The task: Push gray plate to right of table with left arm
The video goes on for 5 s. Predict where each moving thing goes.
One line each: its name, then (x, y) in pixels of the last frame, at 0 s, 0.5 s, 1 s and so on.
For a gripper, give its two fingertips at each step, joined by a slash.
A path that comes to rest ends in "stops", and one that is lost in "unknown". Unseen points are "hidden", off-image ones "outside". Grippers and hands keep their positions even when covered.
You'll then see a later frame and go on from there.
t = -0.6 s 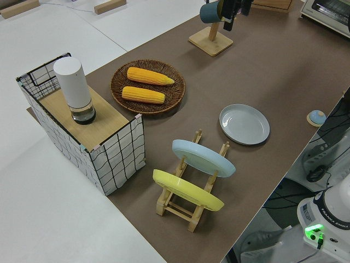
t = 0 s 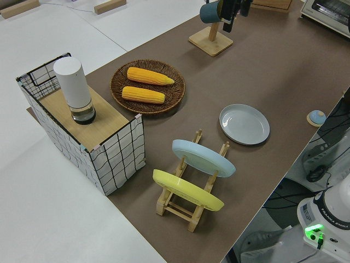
gray plate: (244, 124) (244, 124) (244, 124) (244, 124) (244, 124) (244, 124) (244, 123) (244, 122) (245, 116) (248, 101) (259, 85)
black robot gripper: (226, 31)/(244, 16) (223, 56)/(240, 41) (220, 81)/(235, 65) (218, 104)/(232, 88) (220, 119)/(234, 105) (223, 135)/(236, 123) (225, 138)/(234, 129) (226, 137)/(231, 132) (230, 131)/(232, 128) (238, 116)/(240, 114) (254, 101)/(255, 98)

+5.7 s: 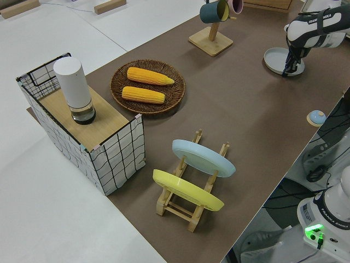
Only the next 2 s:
black robot gripper: (284, 77)/(286, 74) (285, 77)/(291, 71) (270, 71)/(279, 63) (252, 64)/(262, 54) (233, 57)/(244, 45)

